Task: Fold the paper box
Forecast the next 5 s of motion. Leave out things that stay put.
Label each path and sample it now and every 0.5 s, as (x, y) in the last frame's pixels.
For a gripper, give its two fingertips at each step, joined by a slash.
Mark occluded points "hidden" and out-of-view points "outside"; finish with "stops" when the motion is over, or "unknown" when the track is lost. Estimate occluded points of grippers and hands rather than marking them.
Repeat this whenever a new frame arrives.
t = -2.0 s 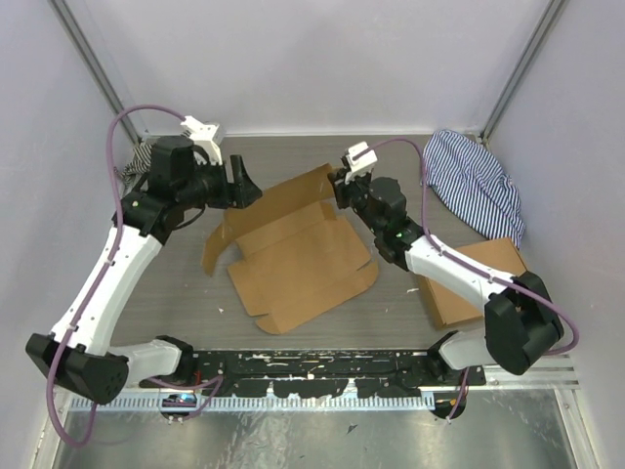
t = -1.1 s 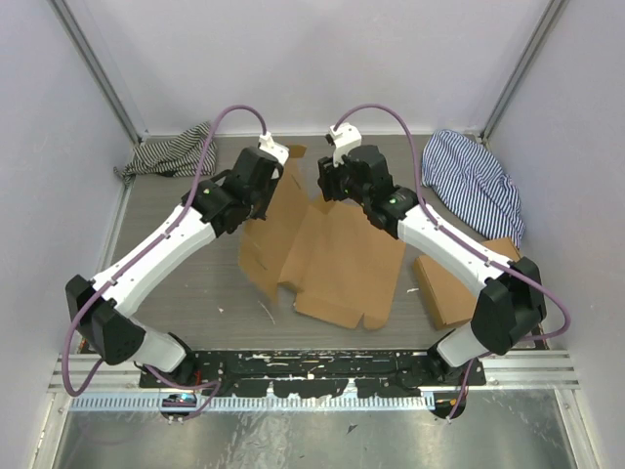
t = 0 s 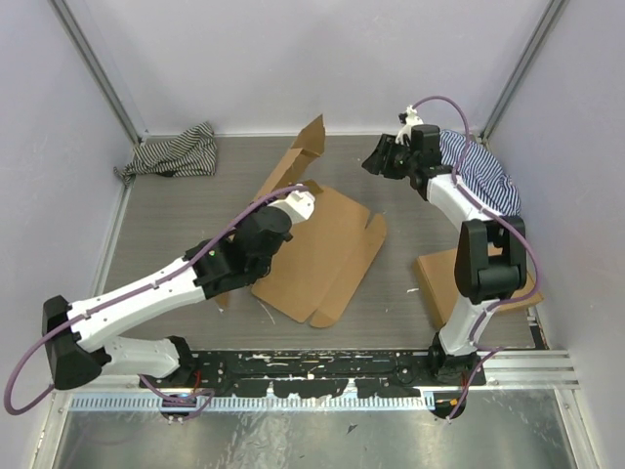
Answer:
brown cardboard box with lid flaps: (311, 240) (311, 254) (313, 268) (314, 281) (314, 278) (314, 272) stops
robot's left gripper: (254, 204)/(254, 204) (274, 228)/(274, 228) (278, 233)/(278, 233) (275, 233)/(275, 233) (270, 230)/(270, 230) (265, 228)/(265, 228) (266, 229)/(266, 229) (266, 229)/(266, 229) (266, 229)/(266, 229) (269, 228)/(269, 228) (271, 228)/(271, 228)
robot's right gripper: (363, 165)/(376, 167) (363, 162)/(375, 165) (365, 191)/(376, 193) (355, 160)/(364, 161) (339, 173)/(345, 173) (340, 191)/(346, 190) (332, 205)/(337, 201) (319, 215)/(324, 207) (317, 215)/(322, 203) (315, 208)/(317, 194) (317, 217)/(319, 202)

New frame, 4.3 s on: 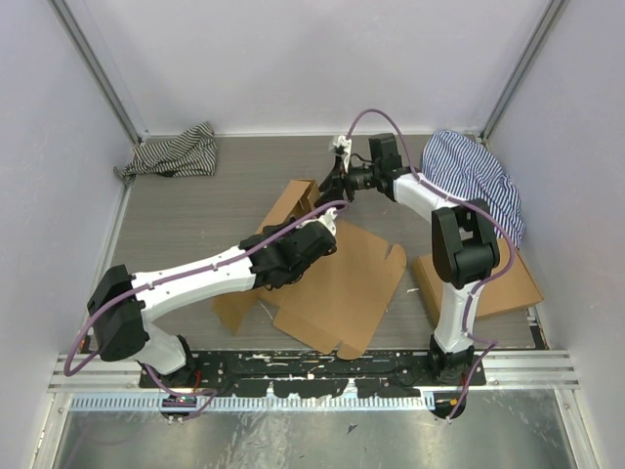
brown cardboard box with lid flaps: (315, 274) (318, 272) (318, 271) (320, 269) (323, 268) (315, 268) (304, 283) (307, 289) (306, 288) (313, 284) (320, 281)
robot's left gripper: (268, 228)/(268, 228) (271, 228)/(271, 228) (272, 228)/(272, 228) (273, 228)/(273, 228) (274, 227)/(276, 229) (263, 218)/(283, 231) (235, 192)/(253, 194) (258, 209)/(268, 211) stops
robot's right gripper: (314, 205)/(317, 191) (317, 215)/(318, 201) (317, 215)/(319, 202) (314, 208)/(316, 203) (314, 203)/(315, 202) (321, 201)/(322, 200) (323, 218)/(325, 217) (326, 227)/(330, 225) (326, 233)/(333, 229) (320, 228)/(325, 225) (312, 224)/(313, 223)

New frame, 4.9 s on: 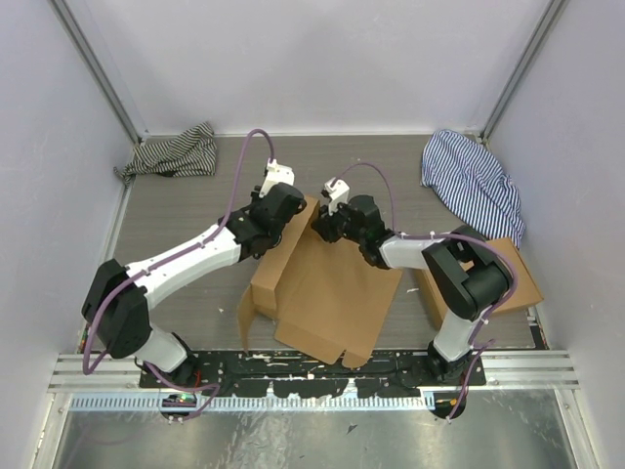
brown cardboard box with lid flaps: (319, 282) (321, 275) (324, 268) (329, 260) (327, 266) (331, 264) (330, 263) (329, 261) (325, 258) (323, 261) (322, 267)
robot's left gripper: (258, 212)/(267, 214) (227, 205)/(250, 207) (188, 228)/(209, 221) (178, 218)/(198, 207) (223, 212)/(240, 206) (245, 228)/(263, 228) (244, 239)/(263, 241) (238, 246)/(257, 247) (229, 235)/(250, 234) (232, 229)/(254, 229) (241, 235)/(261, 235)
robot's right gripper: (312, 225)/(315, 222) (331, 217)/(332, 217) (367, 219)/(368, 219) (380, 224)/(381, 224) (374, 227)/(375, 227) (370, 223)/(371, 223) (369, 224)/(370, 224) (368, 220)/(369, 220) (365, 215)/(365, 215) (360, 215)/(360, 214) (356, 223)/(356, 222)

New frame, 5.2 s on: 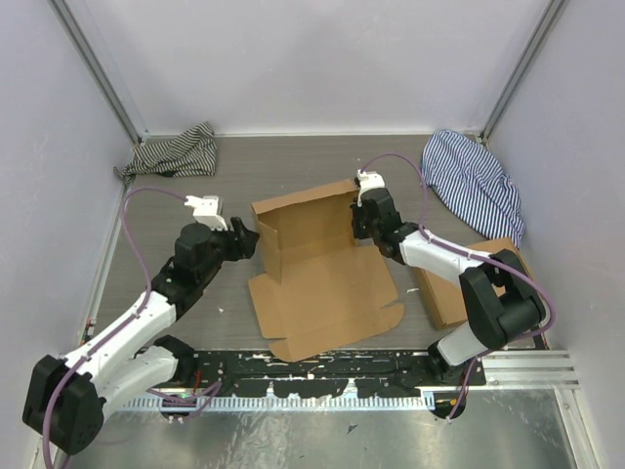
brown cardboard box with lid flaps: (321, 270) (317, 269) (310, 277) (304, 280) (302, 283) (304, 290) (303, 291) (302, 290) (299, 288) stops
robot's left gripper: (238, 233)/(258, 234) (242, 251)/(261, 251) (245, 247)/(262, 247) (240, 246)/(249, 246) (242, 242)/(261, 243) (248, 241)/(258, 242) (249, 236)/(249, 236) (253, 233)/(253, 233) (240, 240)/(255, 241) (230, 246)/(247, 246) (218, 260)/(235, 259)
robot's right gripper: (354, 223)/(354, 223) (353, 224)/(354, 224) (348, 234)/(349, 234) (356, 240)/(357, 240) (350, 247)/(350, 247) (352, 248)/(353, 247) (354, 249)/(355, 249) (355, 252)/(356, 252) (351, 249)/(352, 249) (338, 242)/(354, 243) (325, 210)/(360, 206)

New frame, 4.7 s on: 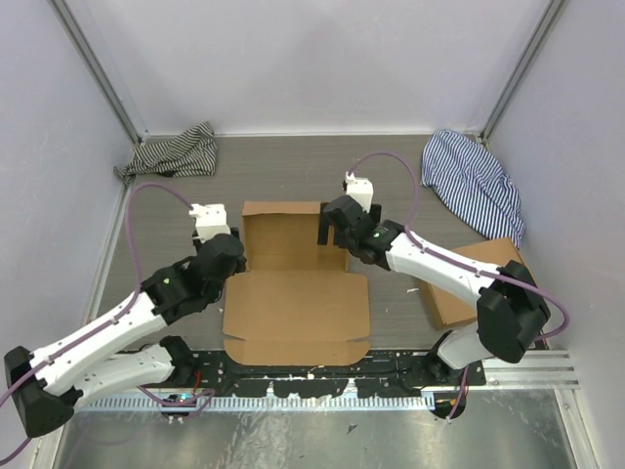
brown cardboard box with lid flaps: (296, 285) (296, 284) (296, 284) (292, 286) (283, 218) (292, 215) (298, 217) (300, 218) (300, 229) (300, 243) (303, 252)
robot's left gripper: (222, 248)/(239, 247) (214, 264)/(230, 263) (209, 272)/(225, 270) (209, 273)/(225, 271) (208, 273)/(224, 270) (209, 273)/(225, 271) (211, 275)/(228, 272) (218, 280)/(236, 277) (228, 260)/(247, 255) (219, 241)/(235, 233) (220, 248)/(236, 240)
robot's right gripper: (326, 232)/(360, 233) (324, 217)/(355, 203) (309, 214)/(334, 192) (303, 204)/(312, 195) (348, 189)/(352, 188) (325, 253)/(349, 257) (331, 187)/(357, 185) (344, 215)/(363, 214) (354, 243)/(357, 243) (354, 270)/(357, 270) (355, 281)/(358, 281)

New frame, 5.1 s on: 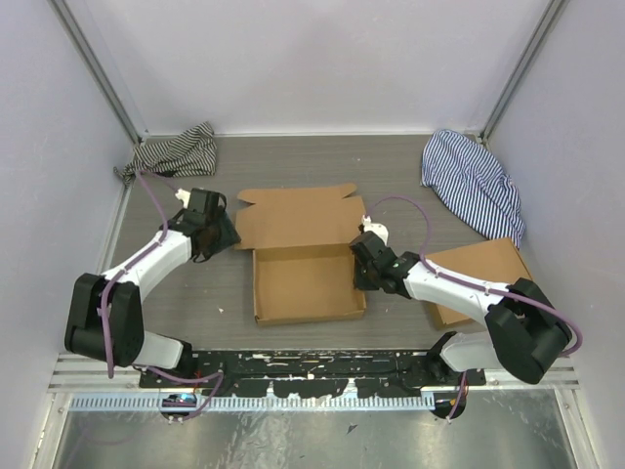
brown cardboard box with lid flaps: (304, 254) (305, 255) (302, 255) (299, 253) (300, 258) (295, 264) (291, 256) (288, 248) (287, 248) (286, 249) (283, 252)
robot's left gripper: (220, 248)/(237, 239) (232, 250)/(245, 235) (238, 240)/(244, 232) (238, 222)/(240, 220) (244, 227)/(244, 227) (241, 229)/(241, 229) (231, 225)/(231, 225) (228, 219)/(228, 219) (231, 217)/(231, 217) (232, 218)/(232, 218) (216, 216)/(234, 214)
robot's right gripper: (355, 282)/(358, 282) (356, 284)/(359, 284) (352, 286)/(355, 286) (351, 284)/(353, 284) (349, 284)/(352, 284) (328, 266)/(362, 263) (369, 209)/(390, 211) (350, 209)/(375, 206) (345, 208)/(363, 205) (342, 199)/(343, 199) (338, 203)/(338, 203)

